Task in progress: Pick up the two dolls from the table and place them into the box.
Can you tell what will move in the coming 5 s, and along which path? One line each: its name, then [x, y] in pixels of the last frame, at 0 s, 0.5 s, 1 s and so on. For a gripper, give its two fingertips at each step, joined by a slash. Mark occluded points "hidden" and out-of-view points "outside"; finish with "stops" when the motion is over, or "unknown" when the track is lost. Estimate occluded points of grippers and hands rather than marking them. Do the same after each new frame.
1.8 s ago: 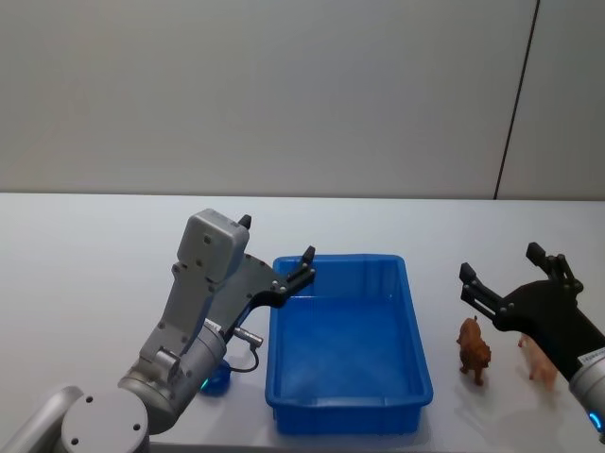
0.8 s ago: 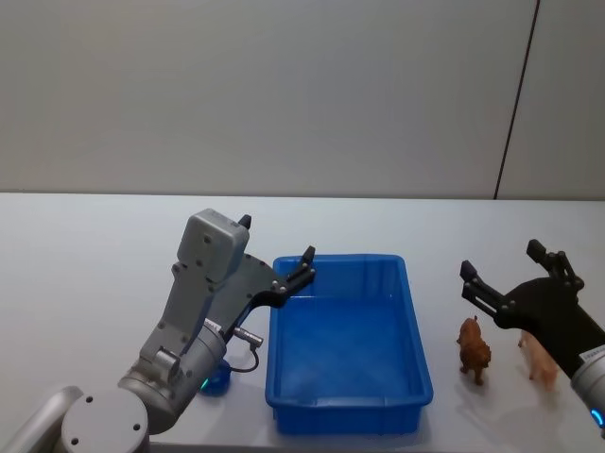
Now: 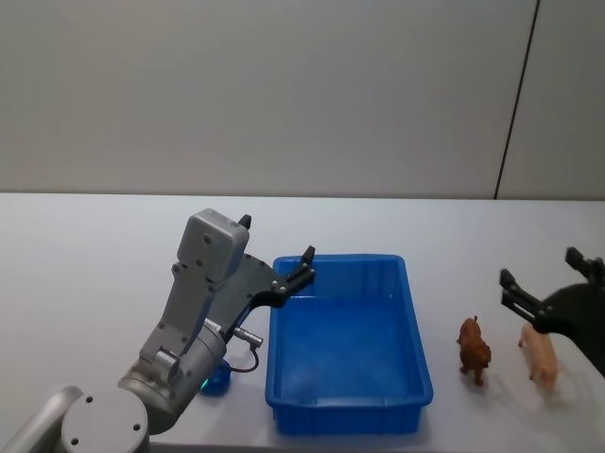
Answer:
pink toy pig: [539, 356] [539, 356] [539, 356] [538, 354] [535, 350] [523, 343] [477, 324] [431, 305] [393, 308] [385, 381] [375, 381]
robot's right gripper: [502, 279]/[564, 257] [527, 318]/[587, 296] [521, 361]/[578, 338] [508, 375]/[563, 355] [504, 370]/[551, 357] [516, 356]/[538, 350] [499, 311]/[520, 306] [443, 286]/[465, 279] [366, 320]/[387, 308] [335, 333]/[381, 308] [373, 315]/[431, 290]

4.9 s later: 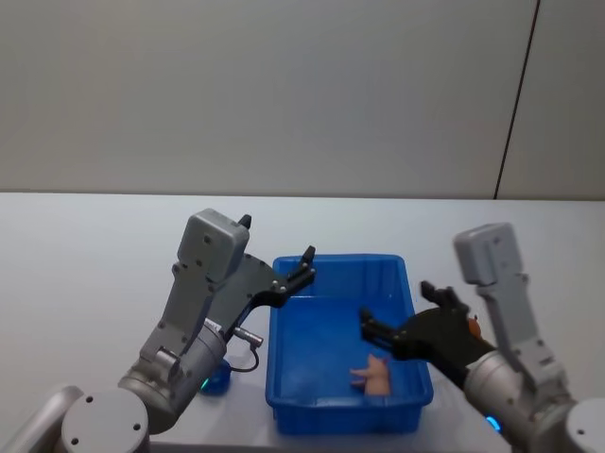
pink toy pig: [375, 381] [375, 381] [375, 381] [375, 381] [375, 381] [375, 381] [375, 381] [373, 381] [354, 380] [346, 379] [346, 379]
brown toy lion: [474, 350] [474, 350] [474, 350] [474, 350] [474, 350] [478, 338] [464, 289] [418, 274] [373, 305] [355, 318] [355, 318]
robot's right gripper: [361, 318]/[418, 292] [415, 317]/[472, 294] [442, 334]/[499, 313] [449, 355]/[505, 334] [455, 362]/[492, 349] [460, 349]/[485, 341] [449, 302]/[474, 294] [399, 291]/[424, 280] [358, 316]/[400, 294] [367, 318]/[422, 289] [398, 315]/[451, 286]

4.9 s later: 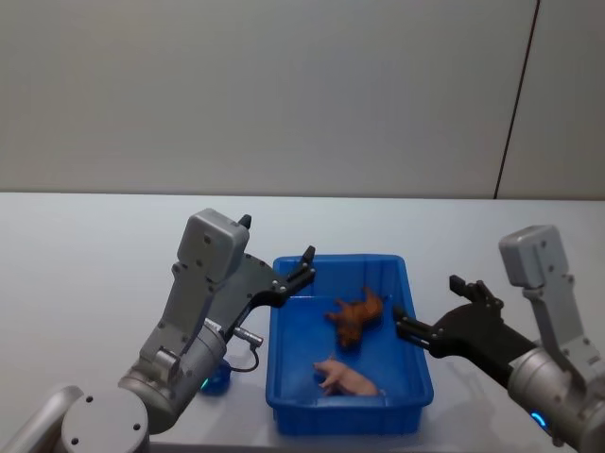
round blue toy: [212, 375] [212, 375] [212, 375] [212, 375] [212, 375] [212, 375] [212, 375] [213, 374] [214, 369] [219, 315] [254, 274]
robot's left gripper: [244, 219]/[305, 248] [230, 228]/[291, 257] [178, 276]/[242, 300] [164, 308]/[226, 333] [177, 319]/[232, 345] [180, 334]/[231, 359] [182, 343]/[230, 368] [201, 352]/[235, 373] [208, 352]/[231, 367] [204, 296]/[223, 312] [254, 253]/[268, 267]
robot's right gripper: [393, 315]/[447, 286] [409, 314]/[462, 285] [414, 313]/[467, 285] stops

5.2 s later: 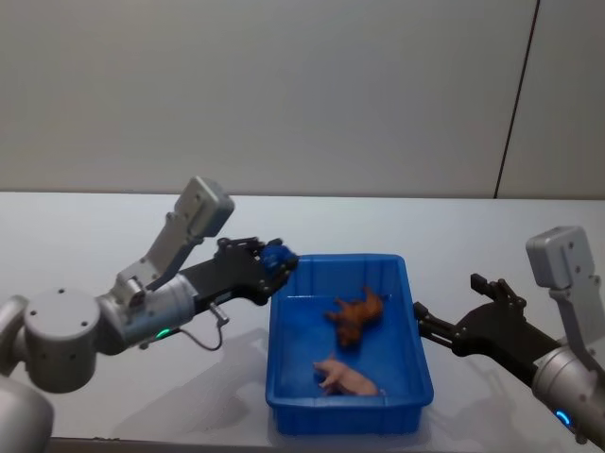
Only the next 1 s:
round blue toy: [275, 261] [310, 330] [323, 346]
robot's left gripper: [277, 243]/[290, 256] [307, 221]/[335, 253] [297, 202]/[337, 248]

